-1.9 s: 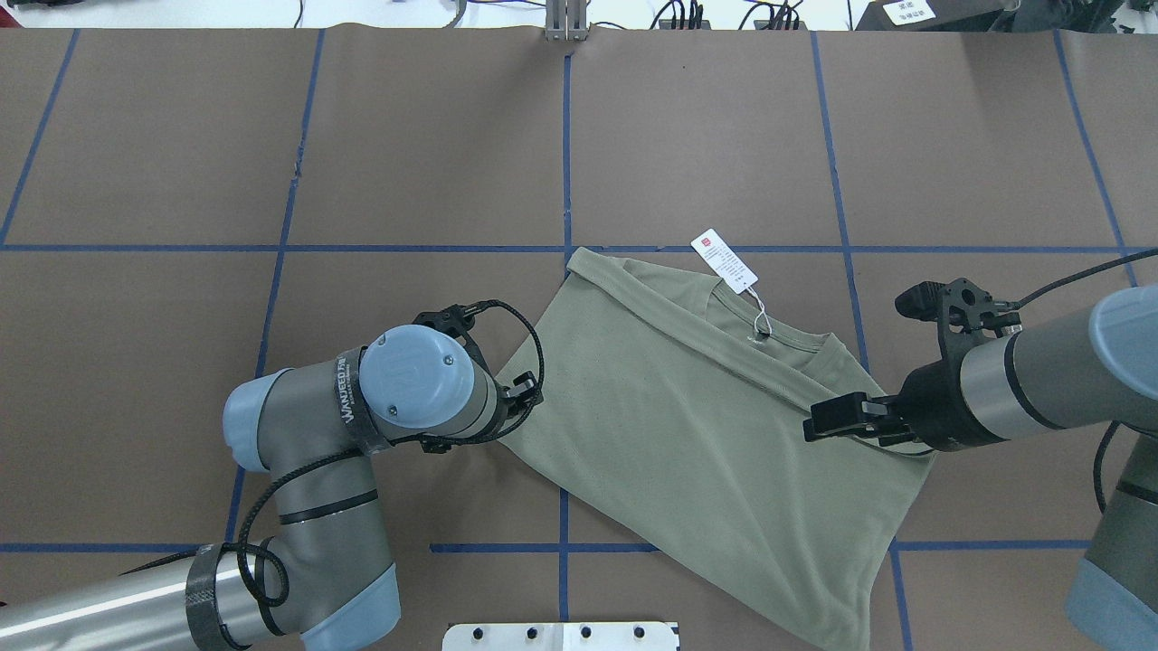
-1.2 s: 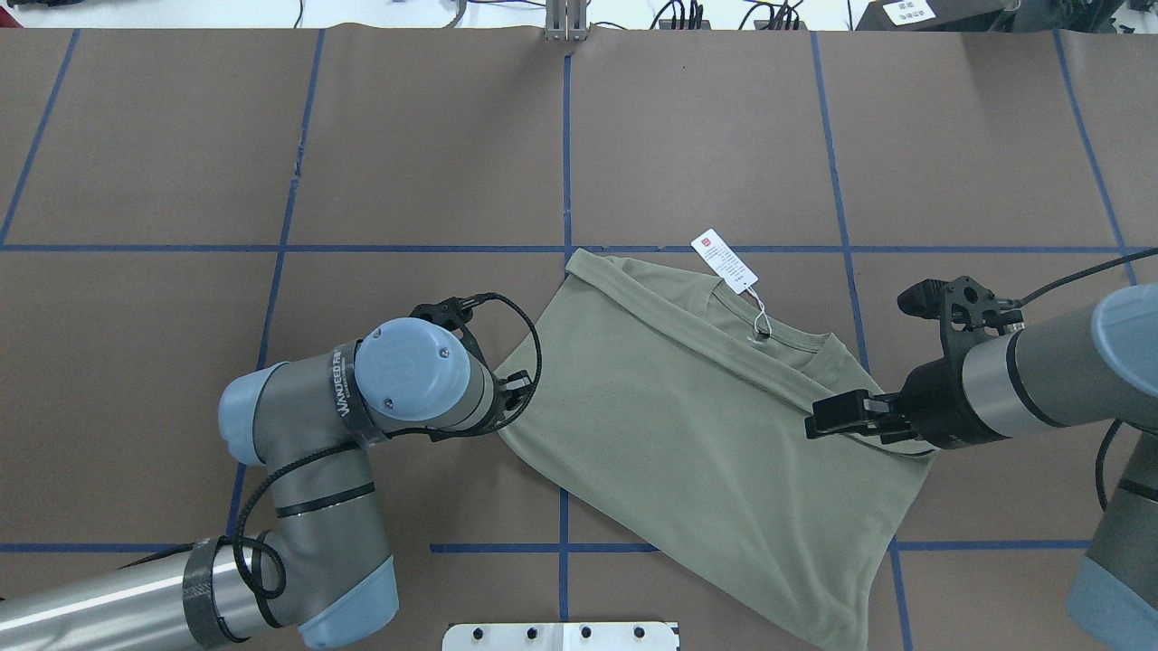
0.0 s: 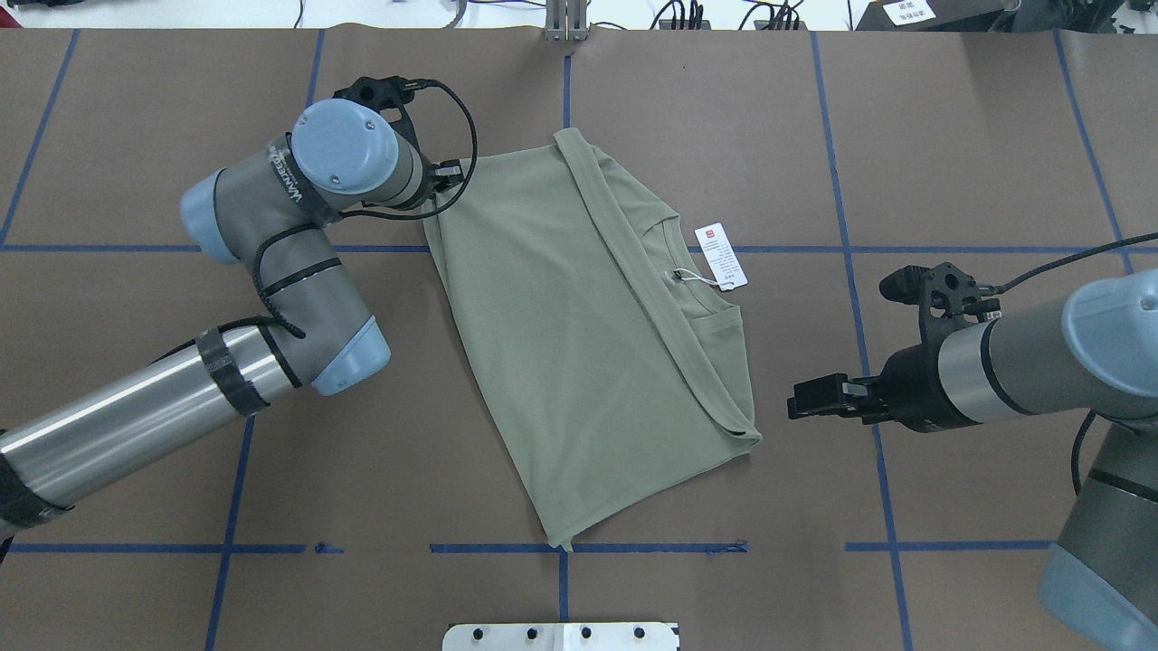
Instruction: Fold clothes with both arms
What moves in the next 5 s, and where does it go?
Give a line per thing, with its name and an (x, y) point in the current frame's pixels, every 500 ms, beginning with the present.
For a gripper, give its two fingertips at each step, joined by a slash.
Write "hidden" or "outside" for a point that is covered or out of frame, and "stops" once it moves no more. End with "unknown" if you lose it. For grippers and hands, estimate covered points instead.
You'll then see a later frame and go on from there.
olive green shirt with tag: (590, 331) (575, 292) (572, 280) stops
robot's left gripper: (426, 197)/(430, 196) (470, 123)/(474, 122) (499, 104)/(519, 101) (449, 65)/(509, 59) (381, 119)/(442, 117) (351, 186)/(417, 186) (353, 218)/(422, 218) (356, 225)/(425, 225) (358, 231)/(427, 232) (371, 247)/(439, 248) (377, 254)/(445, 253)
robot's right gripper: (789, 409)/(858, 415) (781, 401)/(849, 407) (782, 396)/(850, 402) (775, 393)/(843, 398) (722, 385)/(792, 390) (633, 387)/(703, 386) (630, 410)/(697, 399) (647, 420)/(713, 403) (657, 416)/(722, 398) (706, 418)/(773, 398) (692, 399)/(760, 377)

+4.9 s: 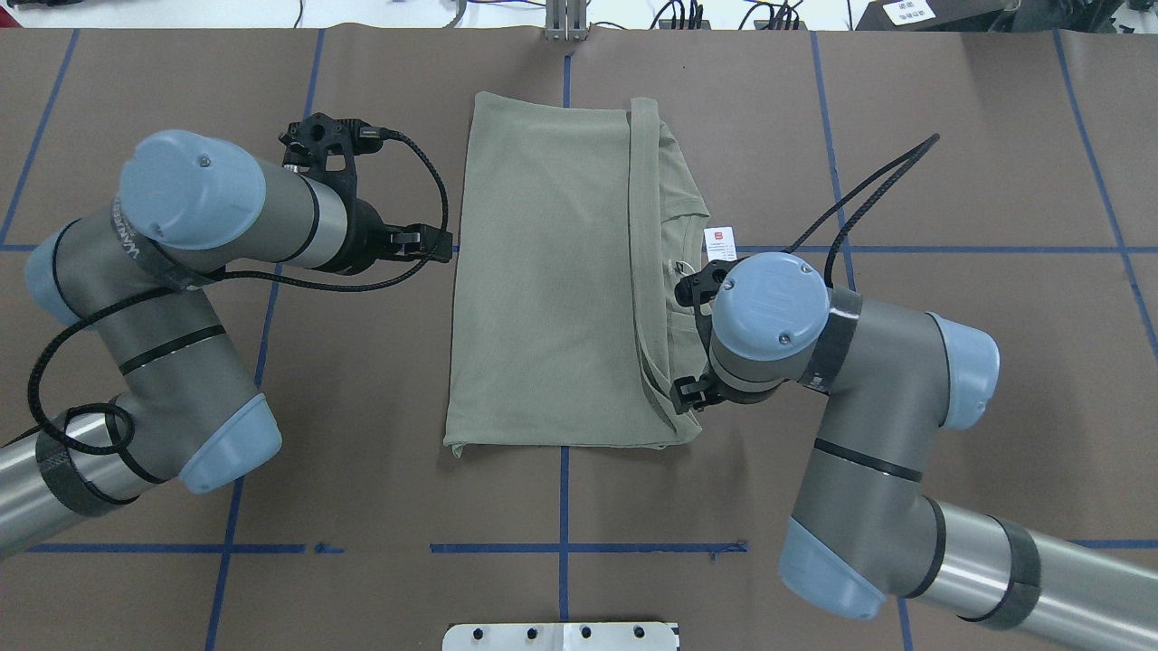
robot's right gripper: (699, 404)/(768, 382) (640, 379)/(705, 356) (642, 380)/(705, 358) (649, 384)/(711, 362) (654, 392)/(716, 370) (652, 395)/(715, 373) (659, 386)/(722, 365) (675, 384)/(739, 364) (706, 378)/(770, 357) (670, 354)/(734, 334) (646, 346)/(708, 326)

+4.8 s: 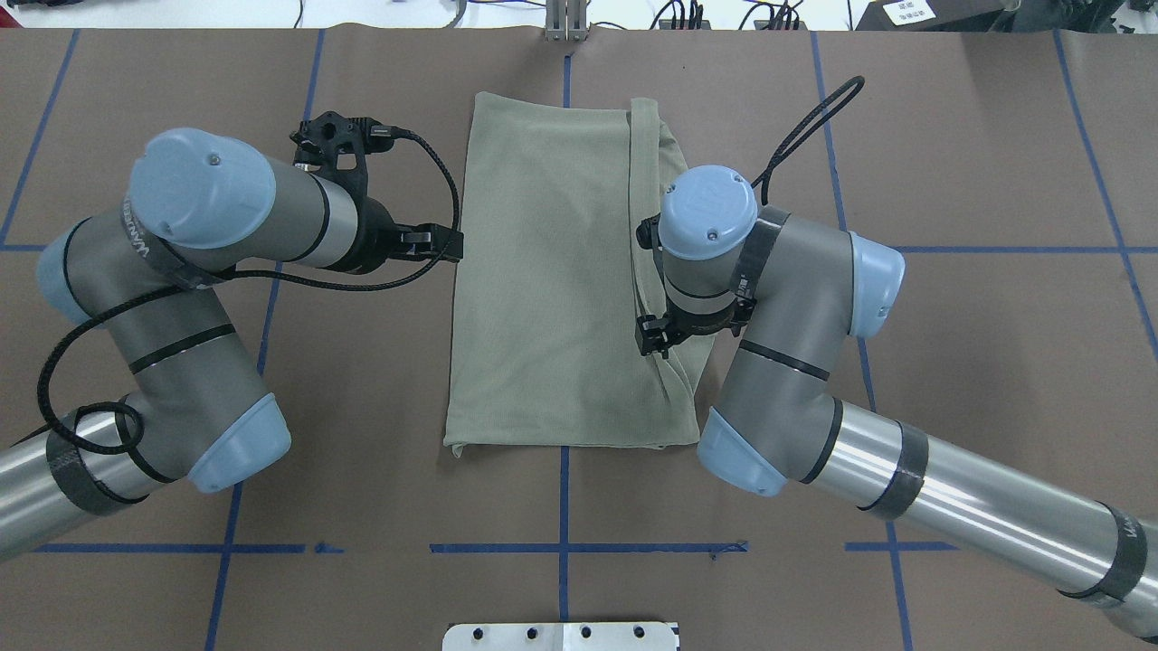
olive green shirt with tag: (572, 280) (572, 280) (579, 281) (595, 284) stops
robot's right gripper: (652, 348)/(715, 327) (649, 348)/(710, 329) (667, 351)/(728, 331) (715, 345)/(777, 324) (728, 334)/(791, 314) (671, 295)/(732, 276) (662, 284)/(721, 265) (669, 280)/(727, 261) (695, 260)/(752, 239) (724, 237)/(781, 215) (679, 202)/(736, 181)

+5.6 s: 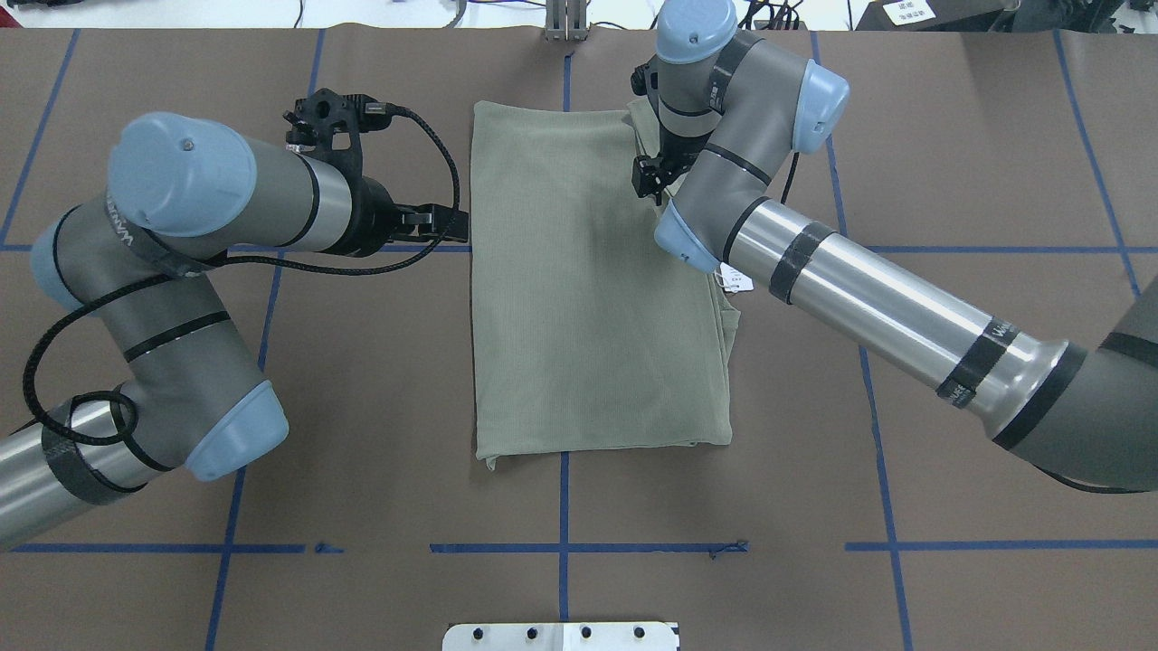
robot's left gripper: (396, 232)/(464, 232) (397, 231)/(464, 230) (399, 230)/(466, 230) (399, 231)/(466, 231) (399, 232)/(467, 231) (414, 251)/(480, 247) (462, 366)/(527, 346) (462, 435)/(525, 403) (478, 460)/(536, 424) (486, 454)/(537, 423) (481, 455)/(528, 426)
robot's right gripper: (661, 202)/(716, 182) (657, 199)/(711, 178) (668, 187)/(723, 167) (692, 175)/(746, 154) (691, 158)/(747, 137) (681, 162)/(739, 145) (700, 208)/(764, 195) (720, 262)/(787, 249) (725, 268)/(791, 256) stops

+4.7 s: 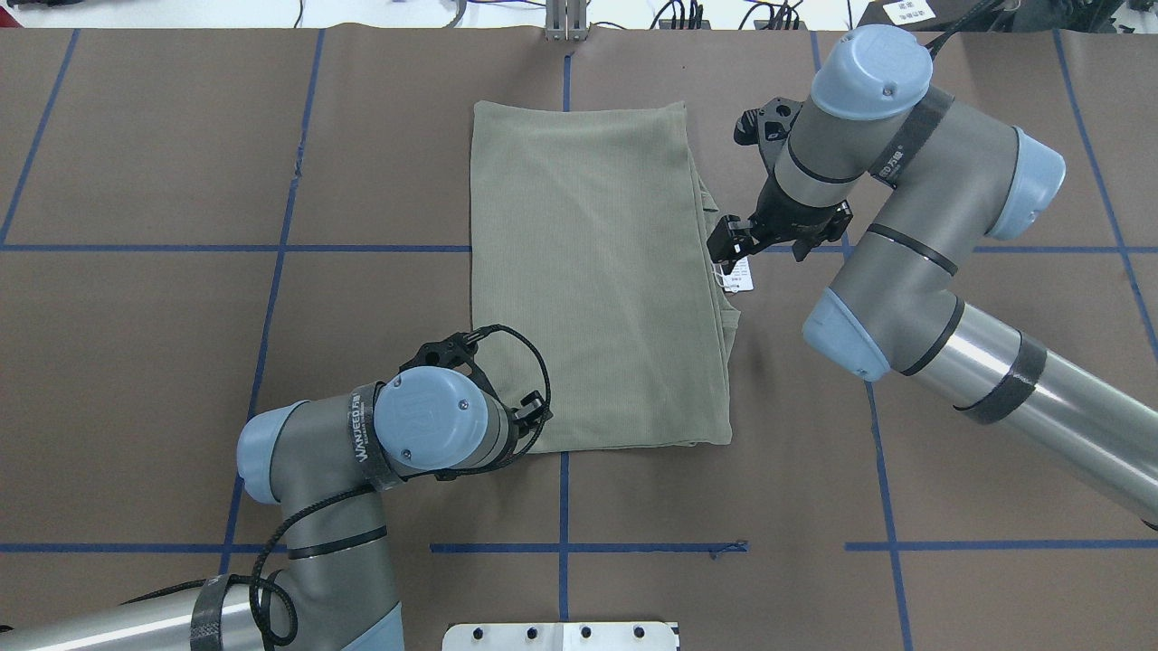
olive green shirt with tag: (595, 284) (595, 284) (595, 284) (592, 291) (586, 307) (584, 313) stops
robot's left gripper: (482, 455)/(533, 424) (483, 454)/(527, 427) (502, 444)/(508, 440) (499, 448)/(504, 445) (500, 469)/(506, 466) (503, 480)/(509, 477) (511, 482)/(517, 479) stops
robot's right gripper: (727, 270)/(793, 257) (727, 272)/(793, 259) (729, 275)/(794, 262) (710, 297)/(778, 293) (673, 389)/(744, 403) (656, 459)/(725, 488) (662, 460)/(729, 488) (653, 451)/(717, 479) (655, 450)/(719, 479) (660, 449)/(724, 479) (666, 453)/(713, 476)

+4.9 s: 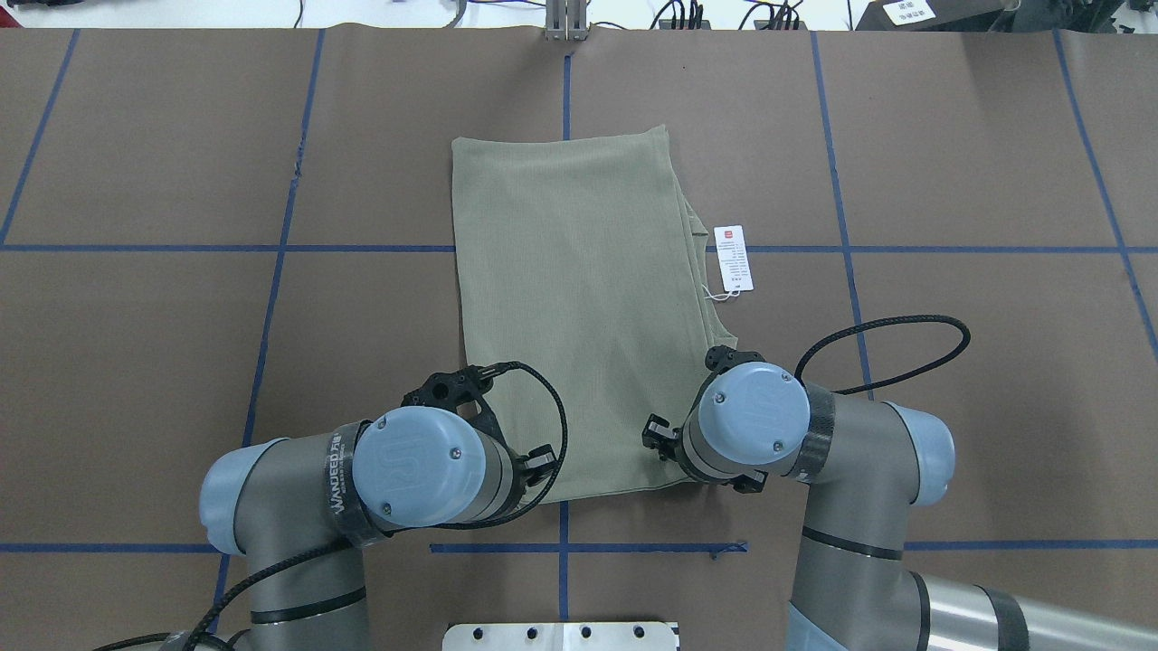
olive green shirt with tag: (583, 318) (583, 321) (584, 324) (588, 347) (593, 391) (598, 377) (601, 333) (598, 315) stops
robot's left gripper: (514, 486)/(520, 483) (516, 486)/(521, 484) (516, 486)/(522, 484) (512, 508)/(518, 505) (493, 571)/(500, 568) (494, 523)/(501, 520) (495, 392)/(501, 390) (498, 311)/(504, 307) (451, 208)/(485, 190) (364, 135)/(426, 106) (234, 80)/(305, 67)
robot's right gripper: (663, 451)/(717, 478) (670, 462)/(695, 474) (672, 463)/(679, 466) (676, 473)/(683, 476) (664, 545)/(672, 548) (661, 477)/(668, 480) (654, 332)/(660, 336) (646, 256)/(652, 260) (653, 207)/(678, 227) (649, 167)/(701, 207) (732, 133)/(796, 159)

